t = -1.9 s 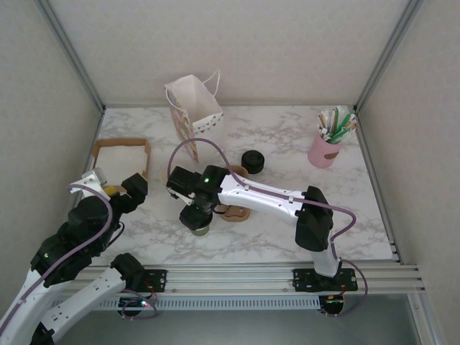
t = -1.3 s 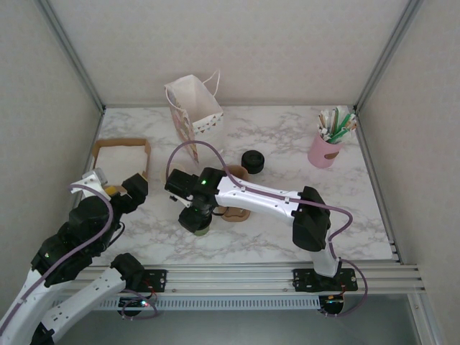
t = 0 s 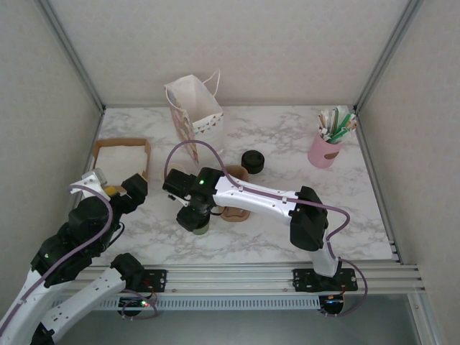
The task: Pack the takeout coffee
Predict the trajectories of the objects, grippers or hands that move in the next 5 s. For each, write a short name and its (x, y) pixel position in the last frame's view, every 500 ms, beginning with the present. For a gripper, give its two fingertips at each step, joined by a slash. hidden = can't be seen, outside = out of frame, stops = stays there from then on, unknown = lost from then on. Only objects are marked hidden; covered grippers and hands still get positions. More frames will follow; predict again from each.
robot's left gripper: (114, 187)/(138, 174) (114, 187)/(138, 174) (114, 187)/(138, 174) (114, 187)/(138, 174) (115, 187)/(139, 174) (115, 187)/(139, 174) (115, 187)/(139, 174) (115, 187)/(139, 174) (115, 187)/(139, 174) (115, 187)/(139, 175) (127, 189)/(143, 179)

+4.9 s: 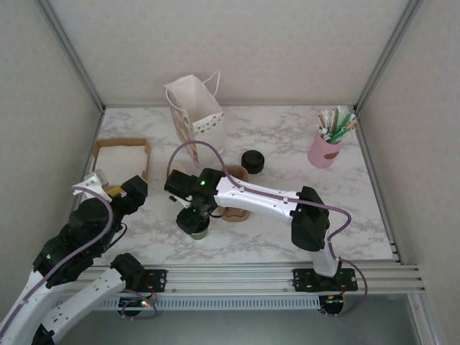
robot's left gripper: (120, 187)/(139, 176) (142, 197)/(149, 192) (161, 210)/(163, 209) (180, 227)/(180, 227) (184, 226)/(184, 225) (184, 225)/(184, 225) (184, 224)/(184, 224) (183, 226)/(183, 225) (183, 237)/(185, 235) (187, 239)/(190, 236) (192, 235)/(195, 231)
robot's right gripper: (189, 226)/(203, 212) (189, 227)/(203, 212) (189, 228)/(203, 213) (189, 228)/(203, 213) (191, 228)/(205, 214) (191, 228)/(206, 214) (192, 228)/(206, 214) (192, 228)/(206, 214) (192, 226)/(208, 212) (192, 225)/(208, 213) (196, 223)/(212, 211)

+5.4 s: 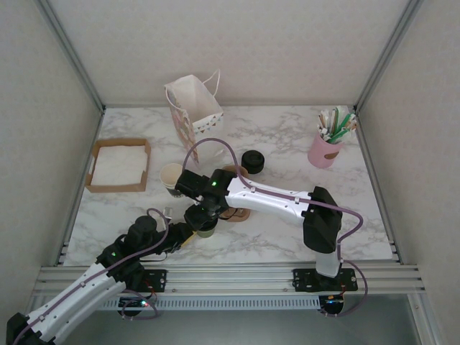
robot's left gripper: (192, 234)/(195, 230) (190, 230)/(192, 227) (174, 228)/(175, 227) (170, 222)/(172, 220) (169, 221)/(171, 219) (170, 220)/(172, 218) (170, 218)/(172, 216) (171, 216)/(173, 214) (172, 214)/(174, 212) stops
robot's right gripper: (196, 223)/(213, 212) (196, 224)/(212, 212) (195, 225)/(211, 213) (195, 226)/(212, 213) (196, 227)/(212, 214) (195, 226)/(212, 213) (197, 225)/(212, 211) (201, 221)/(212, 205) (202, 221)/(212, 204) (204, 219)/(216, 200) (202, 219)/(215, 199)

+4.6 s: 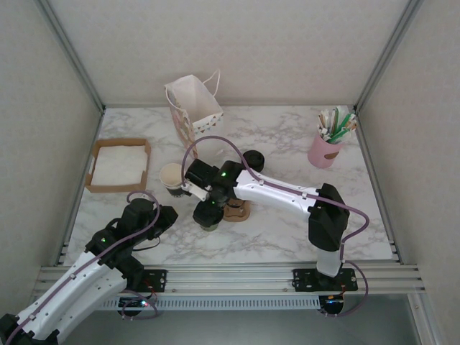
robot's left gripper: (173, 213)/(175, 211) (176, 212)/(179, 209) (186, 213)/(189, 209) (190, 214)/(192, 210) (192, 211)/(194, 209) stops
robot's right gripper: (204, 219)/(216, 200) (202, 220)/(215, 200) (201, 220)/(214, 200) (200, 221)/(213, 201) (201, 219)/(216, 200) (201, 216)/(217, 197) (203, 211)/(221, 194) (226, 204)/(233, 201) (223, 208)/(227, 207) stops

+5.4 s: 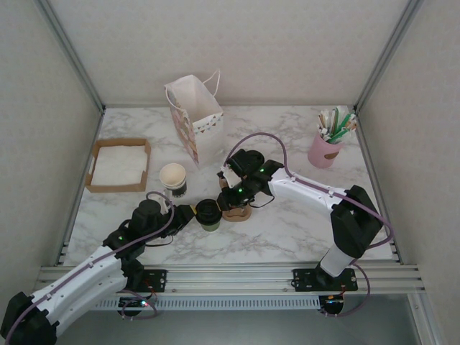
black cup lid: (208, 212) (205, 210) (206, 210) (206, 209) (206, 209) (206, 209) (206, 209) (206, 209) (204, 207) stops
robot's left gripper: (193, 214)/(195, 211) (188, 220)/(194, 214) (184, 223)/(192, 215) (184, 213)/(190, 208) (185, 207)/(188, 204) (188, 207)/(191, 205) (189, 209)/(191, 208) (190, 209)/(192, 208) (188, 209)/(190, 208) (187, 217)/(192, 213) (184, 211)/(188, 208)
robot's right gripper: (221, 208)/(224, 207) (215, 201)/(220, 200) (217, 195)/(224, 193) (227, 200)/(232, 199) (223, 210)/(223, 210) (219, 213)/(219, 213) (218, 213)/(218, 213) (218, 214)/(218, 214) (218, 211)/(218, 211) (217, 199)/(217, 199) (221, 201)/(221, 201)

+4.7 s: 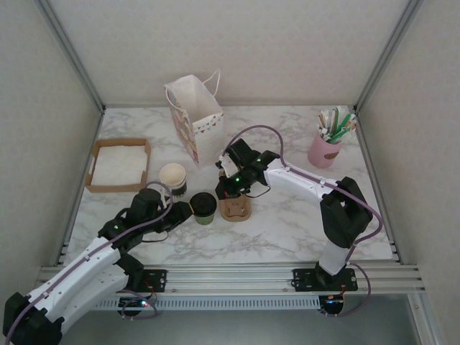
black cup lid: (203, 204) (202, 204) (201, 205) (200, 205) (198, 205) (198, 203) (197, 202) stops
robot's left gripper: (187, 213)/(192, 209) (182, 207)/(185, 204) (183, 201)/(186, 199) (185, 201)/(188, 199) (184, 203)/(186, 202) (184, 204)/(186, 202) (181, 207)/(185, 204) (180, 209)/(186, 204) (175, 205)/(180, 202) (175, 203)/(179, 200) (179, 211)/(183, 208)
robot's right gripper: (218, 198)/(218, 198) (221, 207)/(221, 207) (214, 208)/(214, 208) (213, 209)/(213, 209) (211, 207)/(211, 207) (210, 207)/(210, 207) (209, 198)/(209, 198) (209, 194)/(209, 194) (212, 205)/(212, 205) (207, 209)/(207, 209) (208, 202)/(208, 202)

